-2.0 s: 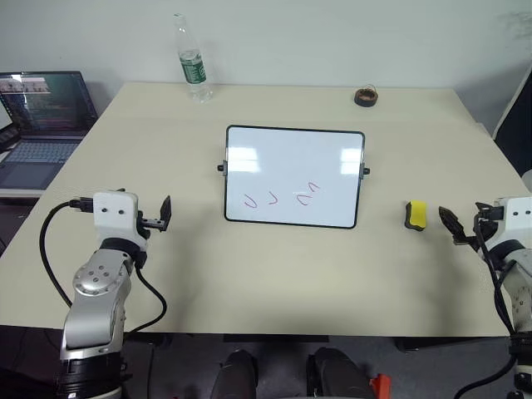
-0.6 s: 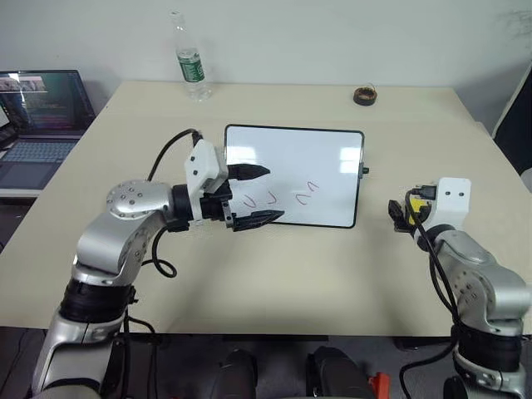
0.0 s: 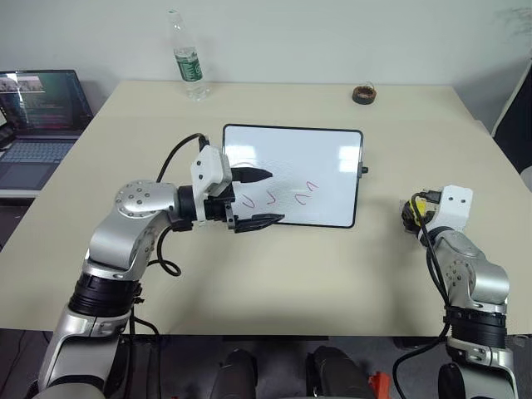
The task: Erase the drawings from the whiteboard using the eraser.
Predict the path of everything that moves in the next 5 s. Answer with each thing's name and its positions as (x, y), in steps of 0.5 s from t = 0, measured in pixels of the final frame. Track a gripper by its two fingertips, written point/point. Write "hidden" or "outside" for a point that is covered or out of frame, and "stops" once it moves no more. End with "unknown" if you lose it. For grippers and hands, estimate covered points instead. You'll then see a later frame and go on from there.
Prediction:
yellow and black eraser: (416, 215) (419, 209) (382, 200) (331, 200) (316, 190) (307, 195) (314, 197) (314, 202) (320, 192) (323, 192) (308, 204)
left gripper: (274, 175)/(285, 216) (252, 181)/(269, 215) (234, 188)/(256, 220) (227, 196)/(250, 227) (223, 209)/(244, 239) (219, 218)/(239, 248) (219, 215)/(239, 245) (223, 214)/(243, 245) (225, 213)/(245, 244) stops
right gripper: (406, 209)/(426, 212) (408, 206)/(428, 206) (373, 200)/(389, 195) (322, 204)/(334, 193) (307, 195)/(318, 181) (298, 200)/(308, 186) (306, 204)/(316, 189) (306, 208)/(316, 194) (311, 197)/(323, 183) (314, 197)/(326, 184) (301, 211)/(309, 196)

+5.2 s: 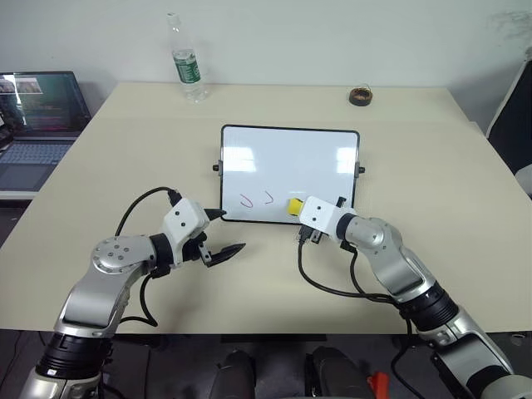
yellow and black eraser: (303, 209) (322, 205) (321, 214) (316, 224) (308, 222) (286, 207) (278, 192) (283, 196) (288, 206) (297, 214) (306, 221)
left gripper: (227, 212)/(246, 244) (216, 208)/(238, 236) (193, 200)/(219, 222) (180, 201)/(209, 221) (178, 198)/(209, 219) (187, 210)/(214, 234) (193, 219)/(217, 245) (194, 219)/(216, 245) (194, 218)/(216, 244) (188, 214)/(213, 238) (182, 208)/(208, 231)
right gripper: (295, 216)/(303, 201) (309, 208)/(320, 196) (302, 214)/(316, 205) (297, 225)/(312, 215) (289, 224)/(303, 212) (275, 211)/(283, 198) (271, 199)/(277, 183) (276, 202)/(281, 187) (282, 213)/(285, 197) (287, 219)/(293, 204) (291, 224)/(301, 211)

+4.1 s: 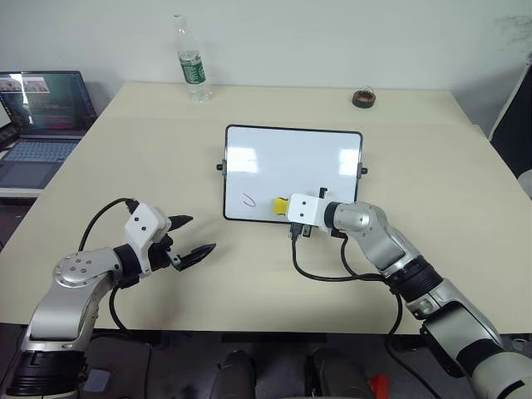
yellow and black eraser: (289, 208) (299, 215) (308, 222) (311, 222) (266, 192) (248, 197) (256, 189) (265, 204) (309, 156) (373, 195) (402, 211)
left gripper: (194, 218)/(216, 244) (187, 212)/(212, 236) (181, 207)/(207, 229) (177, 202)/(205, 223) (184, 208)/(210, 230) (188, 215)/(212, 239) (190, 216)/(214, 240) (193, 216)/(216, 241) (214, 210)/(235, 236) (285, 206)/(295, 242) (324, 202)/(328, 244)
right gripper: (283, 215)/(286, 199) (288, 220)/(295, 206) (292, 225)/(303, 213) (291, 224)/(306, 213) (254, 196)/(264, 183) (242, 205)/(245, 188) (250, 196)/(253, 179) (259, 213)/(259, 196) (299, 160)/(306, 144) (362, 194)/(378, 187) (390, 205)/(410, 205)

